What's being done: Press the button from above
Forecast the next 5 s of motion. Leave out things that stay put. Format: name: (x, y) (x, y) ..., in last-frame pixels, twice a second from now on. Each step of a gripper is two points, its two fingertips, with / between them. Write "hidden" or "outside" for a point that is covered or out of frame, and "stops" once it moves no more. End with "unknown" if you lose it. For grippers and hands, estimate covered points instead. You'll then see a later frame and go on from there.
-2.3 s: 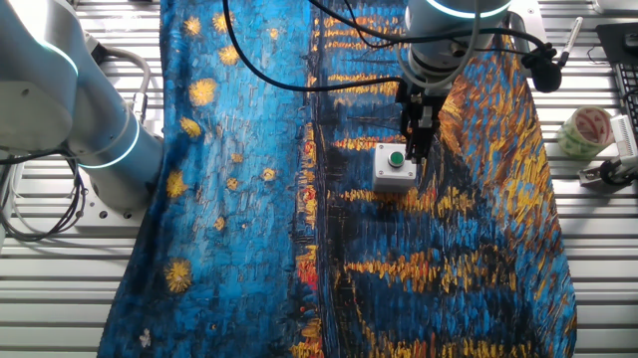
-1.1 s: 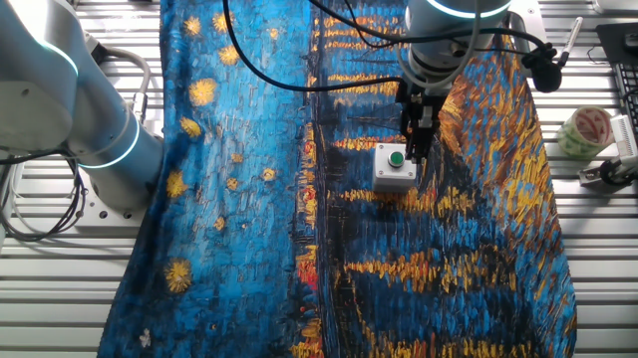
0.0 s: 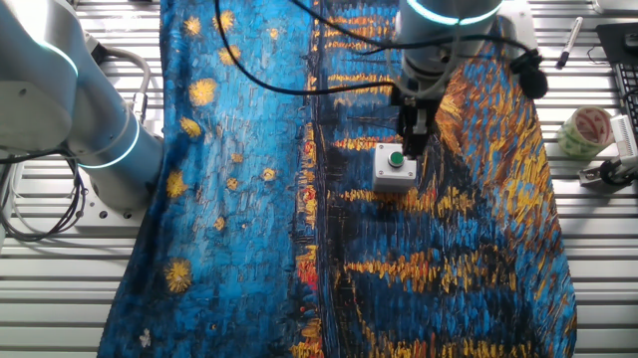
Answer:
gripper: (407, 111)/(409, 155) (408, 128)/(409, 142) (408, 135)/(408, 135) (407, 134)/(407, 134) (407, 134)/(407, 134) (407, 132)/(407, 132) (407, 132)/(407, 132) (403, 133)/(403, 133) (399, 136)/(399, 136) (398, 139)/(398, 139) (398, 143)/(398, 143)

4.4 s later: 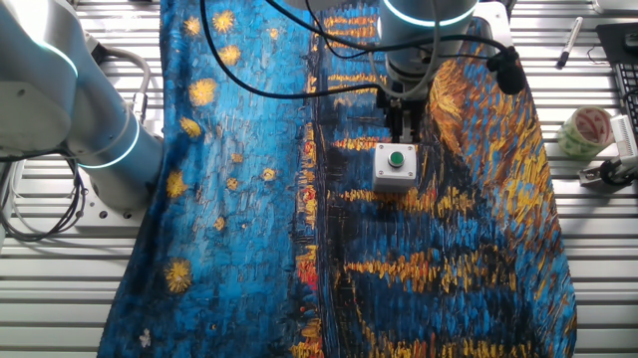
gripper: (398, 138)/(398, 138) (398, 142)/(398, 142) (398, 145)/(398, 145) (396, 149)/(396, 149) (396, 152)/(396, 152) (395, 152)/(395, 152) (394, 153)/(394, 153) (393, 153)/(393, 153) (397, 153)/(397, 153) stops

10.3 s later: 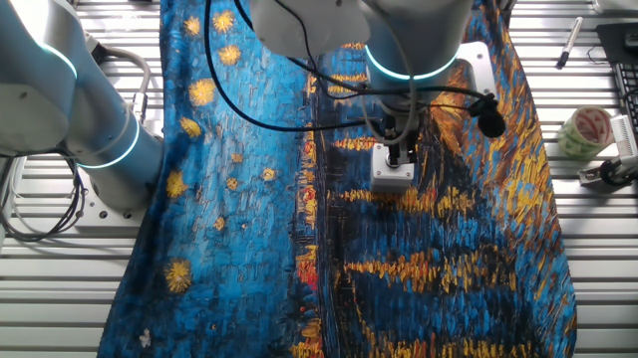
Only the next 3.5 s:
gripper: (399, 152)/(399, 152) (398, 144)/(398, 144) (397, 140)/(397, 140) stops

